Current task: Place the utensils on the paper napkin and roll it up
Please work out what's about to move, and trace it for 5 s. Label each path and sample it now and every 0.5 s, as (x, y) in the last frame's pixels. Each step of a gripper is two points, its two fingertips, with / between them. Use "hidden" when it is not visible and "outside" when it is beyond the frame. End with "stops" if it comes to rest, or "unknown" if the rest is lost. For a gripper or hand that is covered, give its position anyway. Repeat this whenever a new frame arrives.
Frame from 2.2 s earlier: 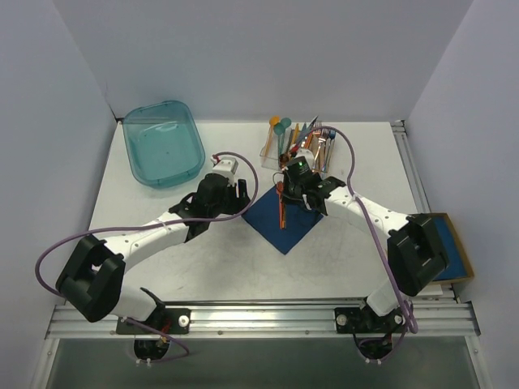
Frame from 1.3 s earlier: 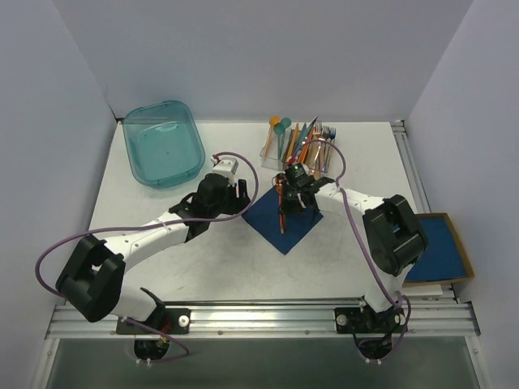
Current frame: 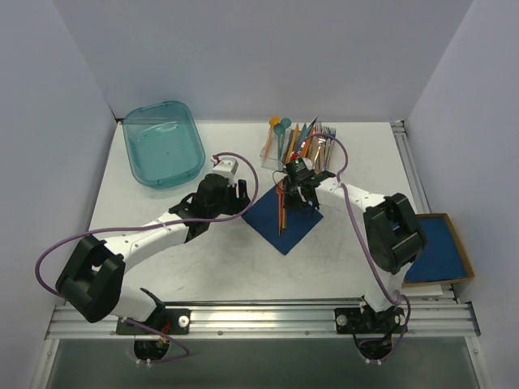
dark blue paper napkin: (283, 217) (283, 218) (278, 223) (273, 233) stops
copper spoon: (285, 203) (285, 204) (284, 210) (282, 223) stops
orange plastic fork: (280, 209) (280, 210) (278, 215) (275, 227) (275, 227) (275, 227) (275, 227) (276, 226) hidden hidden hidden
left gripper: (230, 182)/(242, 181) (230, 182)/(242, 181) (229, 182)/(241, 181) (212, 177)/(225, 175) (193, 181)/(205, 177) (184, 188)/(196, 182) (174, 191)/(186, 185) (174, 193)/(186, 187) (188, 199)/(201, 199) (211, 208)/(225, 218) (231, 217)/(244, 233)
right gripper: (285, 203)/(292, 206) (302, 211)/(308, 214) (298, 229)/(304, 232) (289, 245)/(294, 248) (277, 241)/(283, 248) (262, 248)/(268, 254) (248, 260)/(253, 264) (245, 261)/(251, 264) (250, 251)/(255, 255) (255, 237)/(260, 243) (260, 228)/(265, 234)

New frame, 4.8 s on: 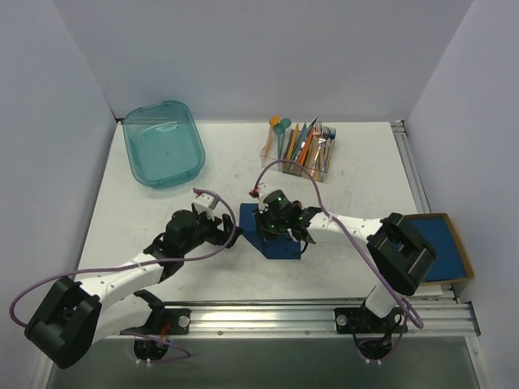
left gripper: (226, 215)/(241, 231) (239, 222)/(250, 236) (251, 228)/(259, 241) (257, 225)/(260, 238) (262, 227)/(266, 234) (263, 227)/(267, 233) (264, 227)/(268, 233) (267, 228)/(270, 233) stops
right gripper: (259, 228)/(264, 234) (262, 227)/(267, 233) (265, 227)/(270, 233) (269, 221)/(274, 227) (270, 217)/(275, 224) (270, 209)/(275, 219) (269, 201)/(276, 215) (292, 201)/(292, 225) (307, 242)/(312, 249) (301, 249)/(307, 256) (302, 247)/(307, 253)

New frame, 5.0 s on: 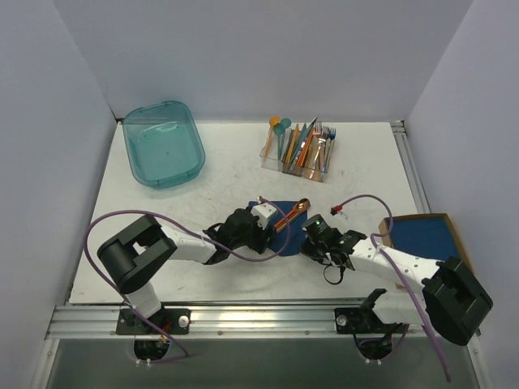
dark blue paper napkin: (279, 229) (277, 225) (274, 223) (273, 222) (273, 221) (271, 221) stops
left gripper: (269, 228)/(272, 233) (269, 228)/(272, 233) (269, 228)/(272, 233) (269, 228)/(272, 233) (269, 228)/(272, 233) (266, 228)/(270, 234) (262, 228)/(267, 237) (262, 224)/(267, 236) (265, 220)/(268, 231) stops
right gripper: (302, 247)/(307, 253) (295, 232)/(298, 238) (288, 214)/(291, 221) (284, 209)/(287, 215) (282, 207)/(285, 214) (280, 206)/(283, 214) (279, 206)/(281, 214) (276, 200)/(279, 209) (275, 194)/(276, 204) (272, 189)/(271, 198) (274, 196)/(274, 206)

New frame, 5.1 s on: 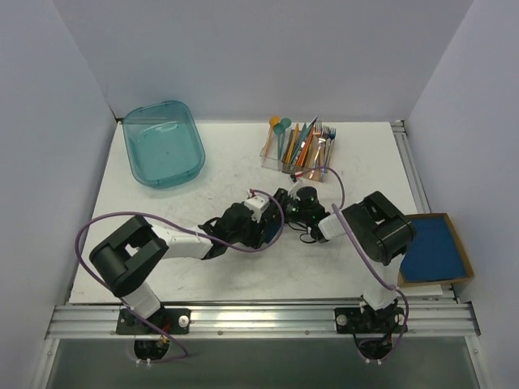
left gripper: (265, 218)/(268, 229) (256, 211)/(257, 229) (229, 186)/(239, 188) (237, 190)/(241, 198) (243, 195)/(243, 205) (244, 200)/(245, 207) (246, 201)/(246, 206) (250, 199)/(250, 205) (255, 201)/(253, 208) (260, 205)/(257, 212) (266, 208)/(263, 214)
right gripper: (275, 197)/(274, 207) (260, 213)/(263, 220) (258, 215)/(262, 220) (257, 215)/(261, 220) (257, 215)/(261, 220) (257, 215)/(261, 220) (258, 215)/(262, 220) (259, 214)/(263, 220) (263, 213)/(266, 219) (269, 213)/(272, 220) (273, 213)/(277, 221)

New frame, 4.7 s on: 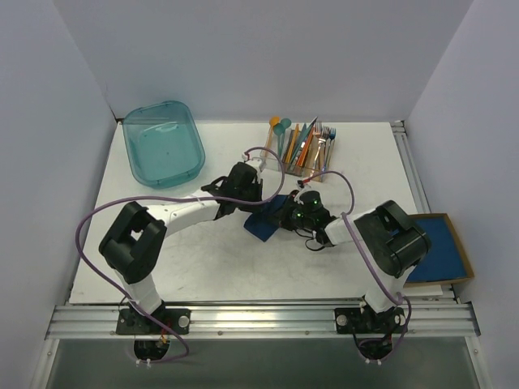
dark blue paper napkin: (269, 216) (272, 217) (277, 219) (279, 219) stops
left gripper: (262, 206)/(259, 212) (269, 210)/(266, 216) (270, 215)/(266, 222) (275, 215)/(271, 223) (281, 215)/(277, 225) (283, 216)/(279, 225) (286, 216)/(282, 226) (289, 217)/(284, 228) (288, 216)/(286, 228) (270, 200)/(288, 225) (257, 197)/(288, 227)
right gripper: (272, 213)/(275, 220) (275, 213)/(278, 222) (289, 204)/(288, 219) (292, 198)/(290, 216) (296, 193)/(292, 212) (298, 190)/(294, 210) (300, 190)/(295, 212) (300, 191)/(295, 214) (300, 193)/(294, 216) (301, 197)/(295, 218) (300, 198)/(293, 219)

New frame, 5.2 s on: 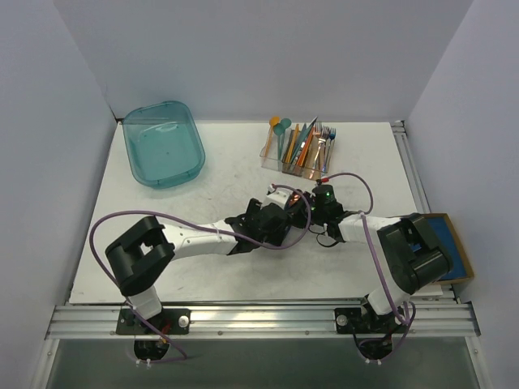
dark blue paper napkin: (281, 221) (281, 222) (281, 222) (286, 222) (289, 223) (291, 224) (293, 225) (294, 225) (301, 225) stops
copper spoon: (285, 212) (285, 212) (286, 212) (292, 215) (294, 217) (297, 218) (298, 220) (300, 220) hidden hidden hidden
left gripper: (253, 200)/(287, 229) (256, 207)/(285, 231) (256, 208)/(285, 231) (256, 208)/(287, 231) (258, 209)/(289, 232) (260, 210)/(291, 233) (262, 212)/(293, 233) (263, 212)/(290, 233) (260, 208)/(286, 232) (261, 205)/(283, 230) (267, 203)/(272, 224)
right gripper: (299, 198)/(292, 218) (302, 195)/(294, 216) (310, 193)/(301, 216) (316, 198)/(306, 221) (317, 203)/(307, 225) (318, 208)/(308, 230) (319, 211)/(308, 233) (319, 208)/(309, 230) (323, 213)/(311, 232) stops

